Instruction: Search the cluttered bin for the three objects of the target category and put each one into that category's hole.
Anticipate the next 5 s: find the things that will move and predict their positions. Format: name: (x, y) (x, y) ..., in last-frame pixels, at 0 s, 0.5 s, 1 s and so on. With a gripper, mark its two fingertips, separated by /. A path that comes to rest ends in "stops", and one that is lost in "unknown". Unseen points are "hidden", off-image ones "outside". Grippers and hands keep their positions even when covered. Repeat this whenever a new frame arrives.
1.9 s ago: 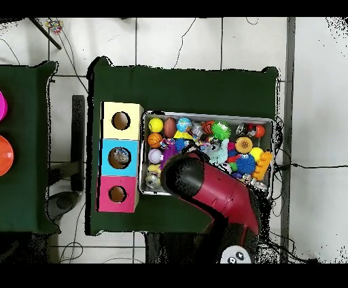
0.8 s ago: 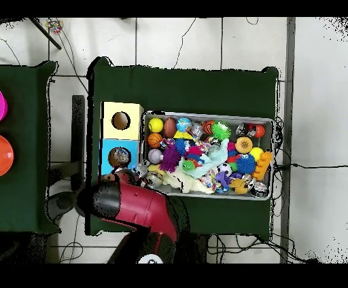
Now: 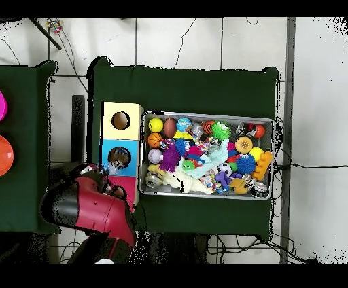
plastic-wrapped gray toy: (110, 168) (116, 164) (120, 159) (120, 156) stops
robot gripper: (107, 165)/(114, 174) (112, 160)/(120, 169) (116, 155)/(125, 164) (114, 151)/(126, 161) (110, 151)/(127, 164) (109, 161)/(126, 174) (112, 168)/(128, 181) (132, 163)/(142, 180) (174, 154)/(173, 175) (210, 147)/(204, 171) (220, 146)/(213, 169)

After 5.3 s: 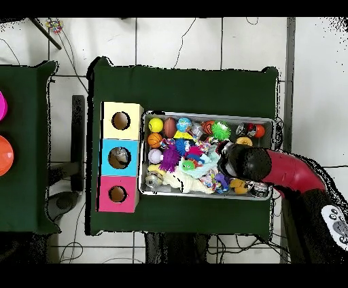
robot gripper: (225, 147)/(220, 169) (227, 159)/(222, 177) (229, 168)/(224, 184) (231, 174)/(226, 189) (232, 175)/(227, 189) (230, 176)/(225, 189) (228, 177)/(221, 189) (225, 180)/(219, 191) (223, 187)/(216, 194) (221, 188)/(215, 194) (220, 188)/(214, 194)

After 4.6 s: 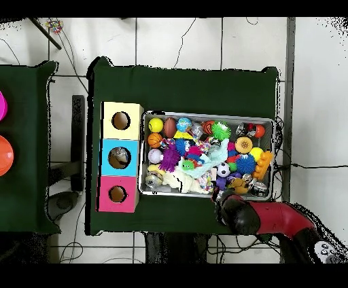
small soccer ball: (223, 170) (223, 170) (223, 168) (222, 166) (222, 164) (222, 162) stops
purple toy block: (221, 183) (221, 183) (222, 181) (222, 179) (222, 178) stops
robot gripper: (221, 188)/(215, 194) (220, 188)/(214, 194) (220, 187)/(214, 193) (222, 187)/(215, 193) (222, 187)/(216, 192) (223, 186)/(217, 192) (226, 186)/(219, 192) (228, 186)/(223, 192) (230, 185)/(224, 191) (231, 185)/(225, 191) (233, 184)/(226, 191)

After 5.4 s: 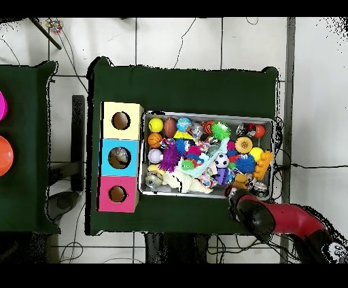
orange bowl: (0, 155) (0, 159) (0, 164) stops
robot gripper: (234, 183)/(228, 190) (242, 178)/(236, 188) (246, 173)/(239, 186) (237, 172)/(229, 185) (224, 172)/(216, 185) (221, 172)/(214, 186) (227, 171)/(219, 185) (235, 173)/(227, 185) (231, 179)/(224, 188) (226, 183)/(217, 190) (229, 186)/(217, 190)

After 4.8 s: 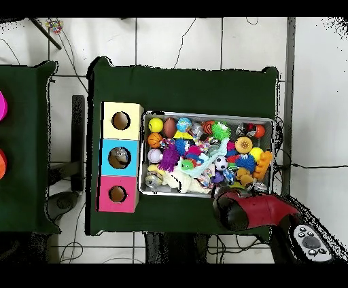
small soccer ball: (221, 163) (221, 163) (221, 163) (221, 162) (220, 159) (220, 157) (223, 155) (223, 156) (223, 157) stops
brown plush toy: (244, 177) (244, 177) (244, 177) (244, 176) (245, 175) (243, 175) (237, 173) (235, 173) (235, 173) (234, 171) hidden
robot gripper: (227, 185)/(216, 190) (232, 188)/(219, 191) (237, 188)/(222, 192) (242, 187)/(228, 191) (242, 186)/(230, 190) (237, 182)/(229, 189) (228, 177)/(222, 186) (218, 175)/(212, 185) (209, 169)/(202, 180) (208, 162)/(201, 175) (216, 153)/(209, 166)

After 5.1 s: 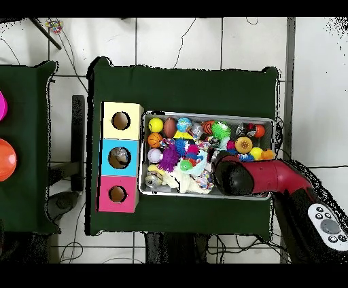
robot gripper: (217, 151)/(211, 165) (226, 146)/(219, 160) (233, 145)/(226, 159) (236, 149)/(229, 163) (228, 152)/(221, 166) (223, 157)/(217, 172) (220, 167)/(214, 180) (216, 176)/(209, 186) (215, 182)/(201, 187) (221, 185)/(201, 188) (230, 189)/(211, 190)

